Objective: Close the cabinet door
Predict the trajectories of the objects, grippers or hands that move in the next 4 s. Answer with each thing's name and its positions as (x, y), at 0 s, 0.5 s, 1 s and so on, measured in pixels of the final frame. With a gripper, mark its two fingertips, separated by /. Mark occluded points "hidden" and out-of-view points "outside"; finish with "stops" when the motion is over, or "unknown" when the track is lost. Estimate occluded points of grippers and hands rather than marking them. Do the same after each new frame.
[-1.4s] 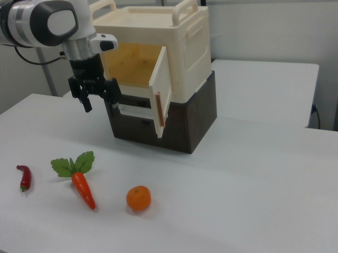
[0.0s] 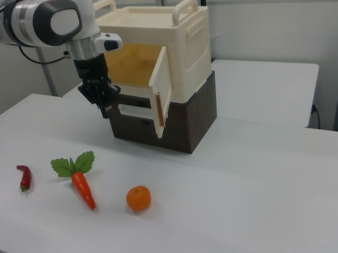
cream cabinet door with copper handle: (162, 90) (162, 90) (162, 90) (162, 90) (149, 88) (140, 82) (137, 73) (135, 66) (135, 66)
gripper: (113, 118)/(113, 118) (123, 94)/(122, 94) (140, 60)/(140, 60) (173, 59)/(173, 59) (169, 69)/(169, 69) (140, 67)/(140, 67) (143, 58)/(143, 58) (144, 58)/(143, 58) (137, 82)/(136, 82)

